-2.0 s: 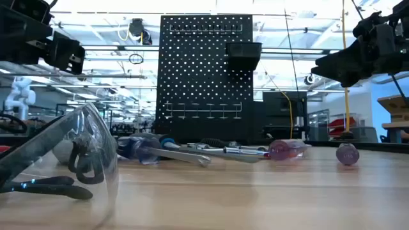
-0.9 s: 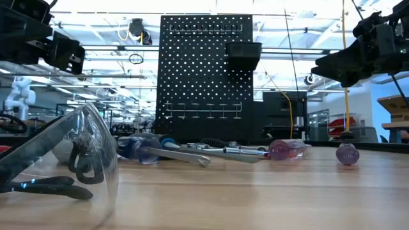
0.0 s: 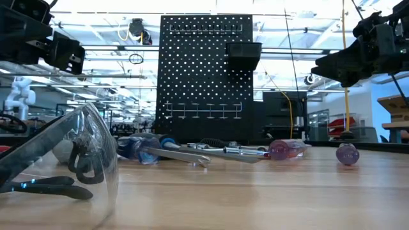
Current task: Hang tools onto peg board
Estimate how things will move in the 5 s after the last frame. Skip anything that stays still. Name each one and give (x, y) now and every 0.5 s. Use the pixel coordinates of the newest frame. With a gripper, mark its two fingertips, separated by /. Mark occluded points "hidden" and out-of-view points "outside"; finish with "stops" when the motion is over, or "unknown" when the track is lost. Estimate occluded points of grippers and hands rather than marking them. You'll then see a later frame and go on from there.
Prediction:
robot's left gripper: (76, 45)/(48, 33) (76, 45)/(48, 33) (76, 45)/(48, 33) (76, 45)/(48, 34) (75, 45)/(47, 33) (78, 46)/(52, 36) (83, 48)/(59, 46) (88, 39)/(66, 34) (85, 21)/(62, 3) (95, 30)/(77, 12) (107, 45)/(100, 35)
robot's right gripper: (315, 64)/(311, 71) (315, 64)/(311, 71) (315, 64)/(311, 71) (315, 64)/(311, 71) (315, 63)/(311, 71) (315, 60)/(311, 70) (312, 57)/(311, 68) (314, 25)/(308, 40) (284, 11)/(282, 21) (265, 22)/(258, 31) (256, 7)/(245, 20)

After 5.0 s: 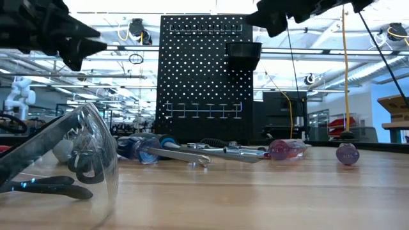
robot's left gripper: (107, 46)/(101, 37) (107, 24)/(107, 24) (116, 7)/(116, 6) (120, 14)/(119, 14) (122, 15)/(121, 14) (127, 17)/(126, 16) (128, 42)/(127, 40) (130, 62)/(128, 61) (124, 49)/(122, 48) (107, 28)/(105, 27) (105, 22)/(103, 20)
robot's right gripper: (254, 6)/(243, 19) (218, 7)/(211, 24) (220, 48)/(219, 60) (199, 86)/(203, 95) (214, 113)/(217, 116) (225, 112)/(228, 113) (227, 132)/(233, 128) (225, 142)/(229, 140) (230, 151)/(233, 149) (229, 152)/(231, 151) (226, 151)/(229, 149)

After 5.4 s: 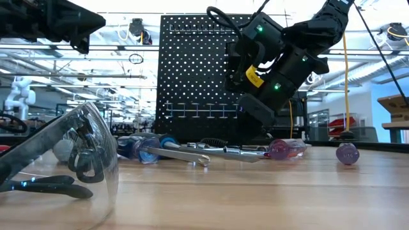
small chrome socket: (231, 144) (224, 96) (233, 6) hidden hidden hidden hidden hidden hidden hidden hidden
robot's left gripper: (105, 22)/(103, 20) (105, 22)/(103, 20) (106, 23)/(104, 21) (106, 24)/(105, 23) (107, 25)/(105, 23) (107, 25)/(105, 24) (110, 32)/(108, 30) stops
robot's right gripper: (227, 150)/(228, 149) (217, 90)/(218, 91) (229, 7)/(231, 8) (242, 31)/(244, 31) (239, 31)/(247, 32) (230, 23)/(237, 28) (225, 51)/(231, 56) (210, 103)/(218, 105) (189, 130)/(199, 132) (191, 138)/(202, 138) (195, 151)/(206, 150)

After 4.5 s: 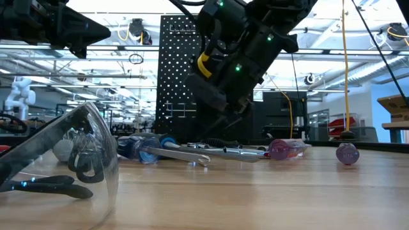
short chrome socket extension: (221, 151) (221, 151) (221, 151) (221, 151) (221, 151) (221, 151) (221, 151) (221, 150) (221, 147) (221, 53) (234, 16)
long chrome socket extension: (251, 152) (251, 152) (251, 152) (251, 152) (251, 152) (251, 152) (251, 152) (253, 152) (263, 153) stops
robot's right gripper: (192, 139)/(203, 138) (196, 154)/(207, 152) (199, 157)/(206, 155) (198, 159)/(208, 156) (197, 142)/(207, 141) (213, 141)/(220, 138) (215, 142)/(221, 140) (212, 159)/(220, 156) (216, 152)/(217, 152) (212, 48)/(213, 49) (232, 10)/(233, 11)

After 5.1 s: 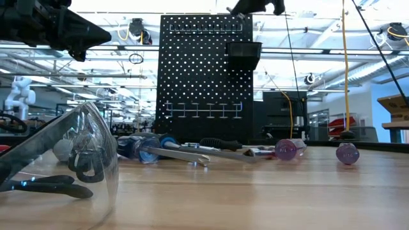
short chrome socket extension: (236, 13) (240, 22) (243, 31) hidden hidden hidden hidden hidden hidden hidden hidden
robot's left gripper: (111, 38)/(110, 36) (111, 39)/(110, 37) (111, 39)/(110, 37) (111, 39)/(110, 37) (111, 38)/(110, 37) (111, 39)/(110, 37) (111, 38)/(110, 37) (112, 32)/(111, 30) (123, 28)/(121, 26) (131, 47)/(123, 40) (132, 58)/(121, 52)
robot's right gripper: (233, 15)/(234, 15) (240, 32)/(241, 32) (240, 34)/(242, 35) (240, 34)/(242, 35) (239, 34)/(244, 35) (231, 29)/(236, 32) (221, 3)/(222, 12) (213, 67)/(214, 73) (228, 95)/(228, 98) (253, 100)/(245, 104) (269, 129)/(255, 129)

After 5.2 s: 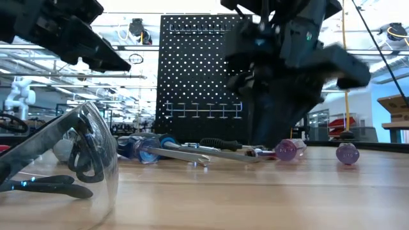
long chrome socket extension: (263, 153) (263, 154) (233, 117) (223, 51) (235, 16) (242, 24) (244, 29) hidden hidden hidden hidden
red-handled nut driver: (290, 149) (292, 149) (301, 150) (305, 150) stops
robot's left gripper: (131, 68)/(121, 63) (131, 78)/(124, 74) (133, 77)/(125, 75) (138, 66)/(133, 61) (139, 67)/(136, 63) (139, 68)/(136, 64) (139, 68)/(135, 64) (139, 68)/(135, 64) (139, 68)/(135, 65) (141, 64)/(140, 59) (141, 57)/(138, 50)
robot's right gripper: (265, 150)/(253, 146) (262, 169)/(253, 165) (217, 131)/(215, 129) (211, 40)/(211, 41) (229, 6)/(231, 7) (238, 22)/(240, 23) (238, 26)/(240, 26) (236, 25)/(242, 27) (231, 26)/(236, 29) (224, 52)/(227, 57) (201, 106)/(205, 108)

